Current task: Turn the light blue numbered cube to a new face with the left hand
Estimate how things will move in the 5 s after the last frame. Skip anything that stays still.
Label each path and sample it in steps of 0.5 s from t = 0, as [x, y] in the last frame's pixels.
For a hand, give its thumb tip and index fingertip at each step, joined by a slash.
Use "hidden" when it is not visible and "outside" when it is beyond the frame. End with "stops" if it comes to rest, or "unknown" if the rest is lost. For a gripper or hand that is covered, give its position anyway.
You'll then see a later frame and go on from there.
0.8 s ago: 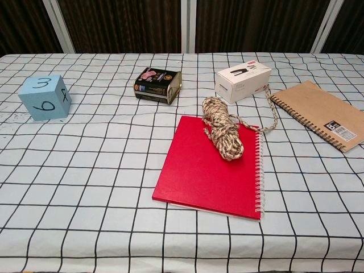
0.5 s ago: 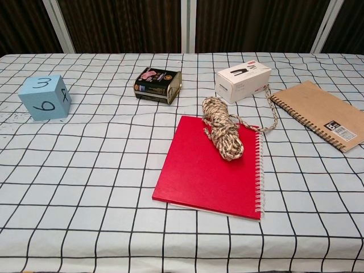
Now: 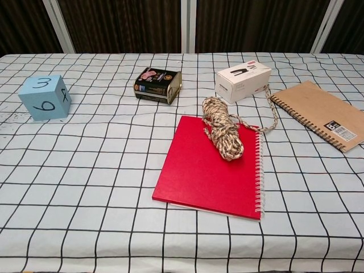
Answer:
light blue numbered cube: [45, 97] [45, 97] [45, 97] [45, 96] [45, 95] [48, 93] [49, 92] [47, 91] [39, 88] [29, 85] [26, 86]
left robot hand: outside [0, 117]/[15, 101] [27, 110]/[68, 98] [21, 106]/[58, 100] [17, 103]/[49, 101] [28, 97]/[57, 96] [41, 88]/[66, 89] [43, 78]/[65, 82] [32, 69]/[51, 73] [13, 61]/[30, 64] [1, 66]/[8, 68]

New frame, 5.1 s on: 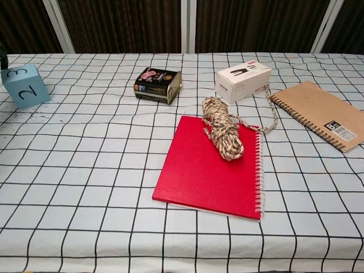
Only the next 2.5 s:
light blue numbered cube: [26, 86] [27, 89] [31, 92] [33, 95] stops
left robot hand: [0, 67]/[4, 69] [0, 74]/[1, 73] [0, 86]/[3, 79] [0, 95]/[5, 84] [0, 99]/[2, 88] outside

